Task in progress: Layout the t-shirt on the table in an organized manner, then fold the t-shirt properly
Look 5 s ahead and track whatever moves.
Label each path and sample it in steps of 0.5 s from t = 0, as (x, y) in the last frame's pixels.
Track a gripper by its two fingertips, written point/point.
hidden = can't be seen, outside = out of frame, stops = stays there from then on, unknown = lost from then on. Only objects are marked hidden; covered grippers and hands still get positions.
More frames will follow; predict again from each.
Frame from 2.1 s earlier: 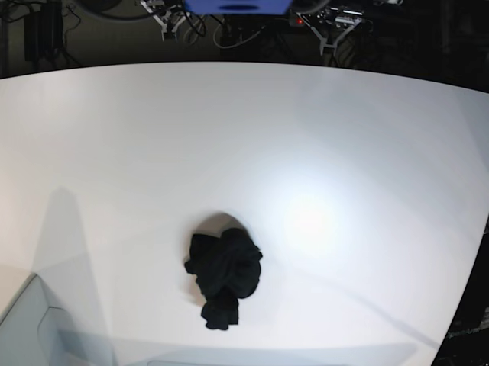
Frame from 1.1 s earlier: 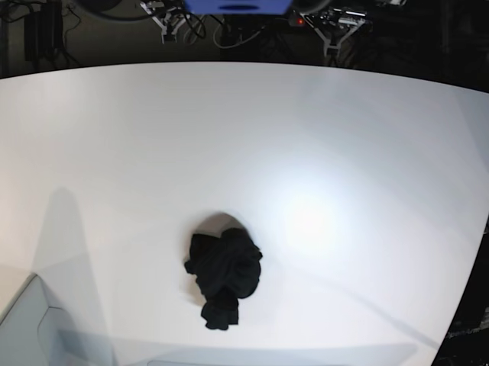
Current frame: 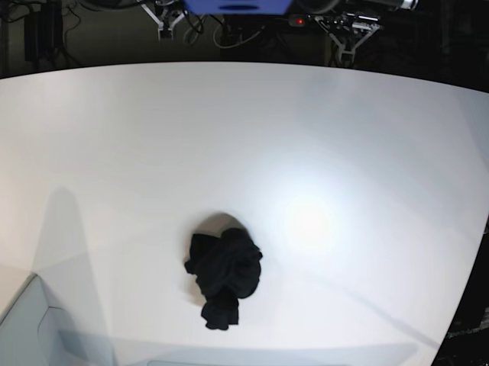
robot's left gripper: (339, 31)/(339, 31) (341, 27)/(341, 27) (359, 27)/(359, 27) (358, 25)/(358, 25) (367, 19)/(367, 19) (376, 52)/(376, 52) (405, 70)/(405, 70) (403, 83)/(403, 83) (406, 136)/(402, 136) (443, 167)/(421, 172) (457, 159)/(436, 165)
robot's right gripper: (178, 13)/(177, 13) (179, 0)/(178, 0) outside outside outside (146, 23)/(145, 23) (139, 30)/(138, 30) (131, 60)/(130, 60) (129, 145)/(120, 145) (203, 258)/(175, 258) (221, 269)/(194, 269)

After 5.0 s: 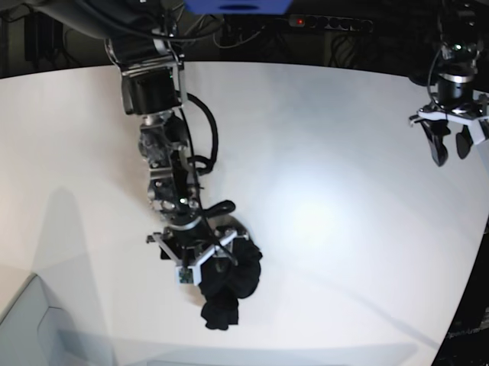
black t-shirt: (224, 273) (220, 265) (218, 256) (221, 244) (218, 228) (211, 223) (209, 223) (208, 224) (218, 225) (268, 230) (285, 258)
robot's left gripper: (457, 159)/(436, 165) (457, 168)/(437, 175) (399, 253)/(376, 257) (371, 225)/(349, 228) (289, 238)/(265, 233) (264, 235)/(241, 227) (248, 238)/(224, 231) (244, 235)/(223, 236) (236, 236)/(233, 236) (305, 252)/(303, 252) (346, 276)/(344, 277)
robot's right gripper: (221, 269)/(194, 269) (212, 255)/(209, 255) (227, 261)/(223, 261) (230, 254)/(227, 254) (205, 221)/(202, 222) (187, 218)/(184, 218) (187, 211)/(184, 211) (186, 210)/(183, 211) (184, 211)/(181, 211) (148, 217)/(147, 217) (140, 229)/(139, 229)

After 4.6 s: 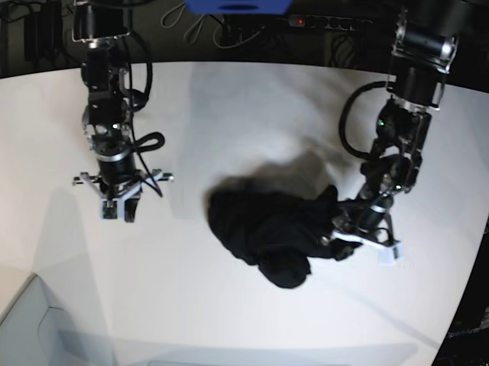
black t-shirt: (278, 231) (286, 265) (294, 299) (341, 325) (406, 343) (321, 283) (260, 238) (253, 231) stops
robot's left gripper: (333, 259)/(330, 260) (342, 312)/(339, 313) outside outside outside (273, 336)/(271, 337) (300, 312)/(279, 325) (400, 237)/(376, 251) (414, 242)/(386, 253) (400, 241)/(372, 249) (396, 238)/(395, 238)
robot's right gripper: (134, 220)/(133, 220) (149, 213)/(148, 213) (146, 191)/(145, 191) (147, 188)/(146, 188) (142, 183)/(141, 183) (141, 183)/(140, 183) (116, 179)/(94, 175) (138, 192)/(112, 189) (176, 181)/(149, 181) (172, 176)/(146, 176) (239, 155)/(212, 161)

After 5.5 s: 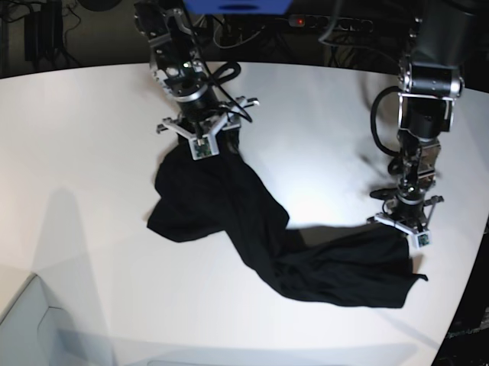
black t-shirt: (258, 231) (285, 231) (280, 231) (276, 230) (273, 232) (272, 232) (272, 232) (275, 235) stops
robot's left gripper: (399, 235)/(398, 235) (423, 230)/(422, 230) (425, 220)/(424, 220) (422, 208)/(421, 208) (422, 215)/(417, 217) (465, 224)/(443, 240) (469, 234)/(447, 254) (463, 242)/(438, 259) (462, 235)/(438, 252) (439, 233)/(416, 251) (421, 238)/(409, 247)
robot's right gripper: (236, 152)/(215, 157) (175, 203)/(173, 204) (138, 274)/(136, 274) (147, 270)/(128, 268) (186, 191)/(159, 189) (209, 182)/(181, 182) (216, 175)/(189, 175) (197, 198)/(196, 198) (191, 217)/(190, 217) (192, 208)/(190, 208) (192, 208)/(191, 208)

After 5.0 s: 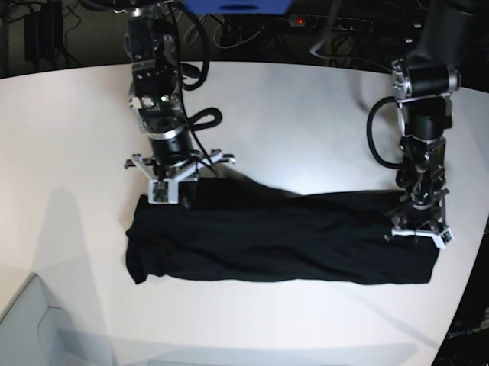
black t-shirt: (276, 235) (276, 235) (276, 236) (276, 236) (275, 236) (276, 235) (278, 233) (281, 229) (284, 224) (287, 220) (287, 220)
robot's left gripper: (421, 238)/(409, 247) (414, 250)/(414, 250) (433, 237)/(419, 252) (414, 224)/(401, 238) (406, 231)/(395, 243) (396, 236)/(395, 238) (410, 243)/(409, 244) (428, 250)/(425, 254) (424, 228)/(415, 238) (434, 196)/(429, 207) (420, 189)/(414, 200)
robot's right gripper: (192, 208)/(191, 208) (191, 209)/(190, 209) (192, 210)/(190, 210) (192, 209)/(190, 209) (192, 209)/(190, 209) (192, 209)/(190, 209) (192, 208)/(190, 208) (168, 219)/(167, 219) (169, 215)/(168, 215) stops

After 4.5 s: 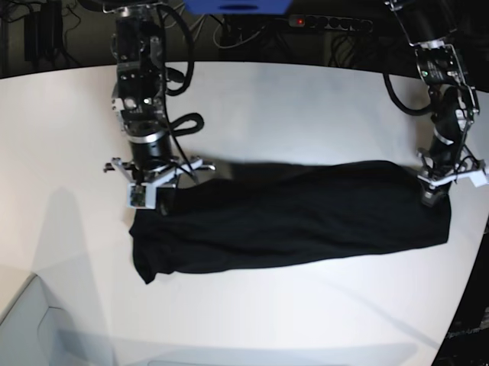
black t-shirt: (287, 220) (287, 220) (287, 220) (287, 219) (284, 234) (277, 271) (220, 326) (212, 341) (243, 272) (254, 241) (258, 223)
robot's left gripper: (434, 196)/(429, 207) (420, 189)/(414, 200) (421, 203)/(415, 213) (411, 205)/(407, 216) (416, 218)/(416, 218) (438, 340)/(438, 340) outside outside (381, 251)/(381, 252) (378, 176)/(378, 176) (390, 158)/(390, 158)
robot's right gripper: (171, 215)/(169, 215) (172, 215)/(170, 215) (174, 209)/(172, 209) (174, 210)/(172, 210) (170, 219)/(168, 219) (108, 331)/(106, 331) outside outside (110, 236)/(109, 235) (127, 163)/(125, 162) (137, 131)/(136, 131)

